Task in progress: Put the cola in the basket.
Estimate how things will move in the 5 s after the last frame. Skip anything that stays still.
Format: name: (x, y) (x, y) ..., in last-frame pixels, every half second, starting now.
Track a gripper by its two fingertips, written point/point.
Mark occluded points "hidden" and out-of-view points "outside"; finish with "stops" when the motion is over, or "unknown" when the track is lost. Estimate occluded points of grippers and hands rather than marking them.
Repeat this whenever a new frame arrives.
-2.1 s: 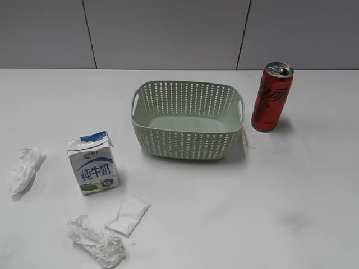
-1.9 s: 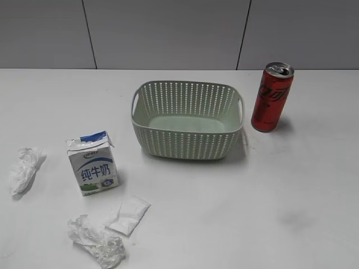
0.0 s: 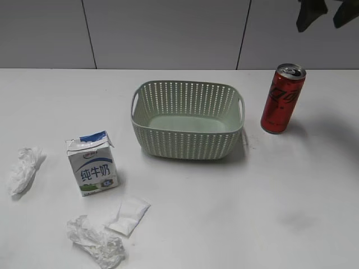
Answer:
robot's right gripper: (303, 28)/(334, 25) outside outside outside outside outside outside outside (331, 21)/outside (288, 62)/(318, 59) (274, 73)/(302, 70)

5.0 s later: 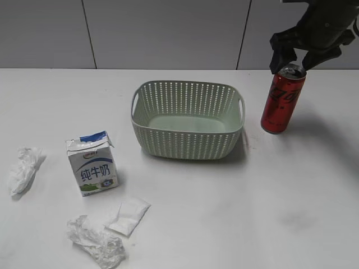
red cola can: (283, 99) (283, 97) (284, 44) (253, 36) (192, 71) (193, 91) (194, 111) stops
robot's right gripper: (274, 71)/(302, 68) (273, 86)/(299, 83) (287, 37)/(312, 35) outside (181, 59)/(205, 47) (185, 98)/(206, 86) (183, 105)/(207, 91) (197, 50)/(227, 39) (323, 27)/(357, 24) outside outside

